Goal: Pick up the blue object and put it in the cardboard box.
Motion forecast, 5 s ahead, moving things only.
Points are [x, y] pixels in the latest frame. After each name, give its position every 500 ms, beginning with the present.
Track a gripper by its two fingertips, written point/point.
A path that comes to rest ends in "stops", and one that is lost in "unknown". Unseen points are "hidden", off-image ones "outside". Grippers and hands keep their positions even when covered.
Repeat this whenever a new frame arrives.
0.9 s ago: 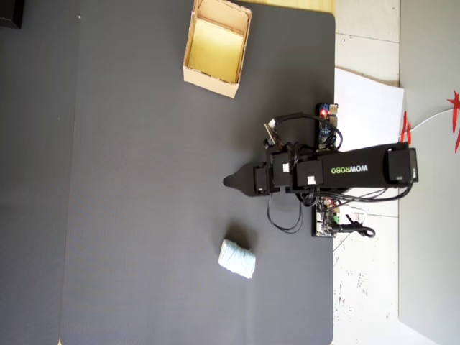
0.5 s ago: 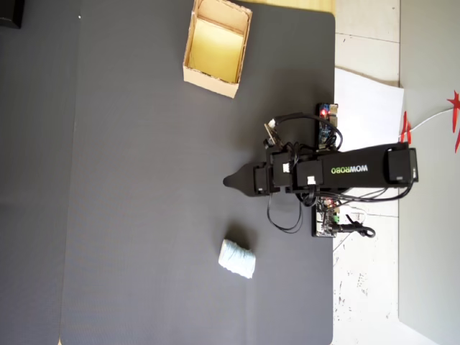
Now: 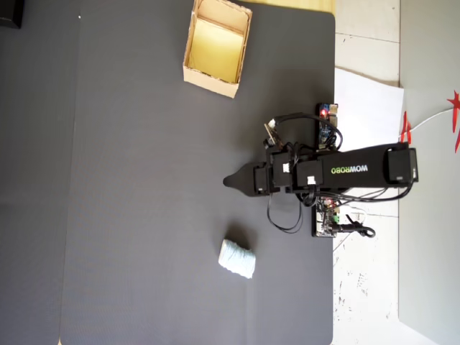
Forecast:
light blue yarn spool: [237, 259] [237, 259] [237, 259] [237, 259] [237, 259] [237, 259] [237, 259] [237, 259] [235, 262] [233, 266] [228, 246]
black robot gripper: [224, 181]/[226, 181] [224, 181]/[226, 181] [224, 181]/[226, 181] [224, 181]/[226, 181] [227, 200]/[229, 198] [235, 232]/[238, 228] [243, 251]/[246, 246] [244, 266]/[253, 250] [231, 274]/[243, 256] [227, 279]/[236, 263] [221, 258]/[231, 245]

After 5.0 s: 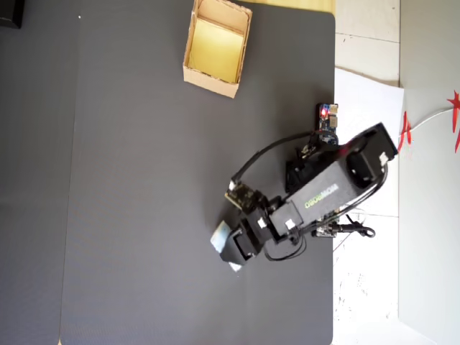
light blue yarn spool: [228, 246] [219, 218] [220, 172] [220, 125] [214, 74] [213, 39] [213, 19] [216, 21] stops
black robot gripper: [221, 258]/[231, 245] [211, 226]/[221, 217] [212, 172]/[221, 171] [212, 119]/[221, 125] [207, 63]/[216, 76] [211, 36]/[217, 63] [212, 53]/[216, 80] [210, 134]/[214, 143] [215, 188]/[219, 187] [223, 191]/[226, 190] [224, 191]/[227, 190]

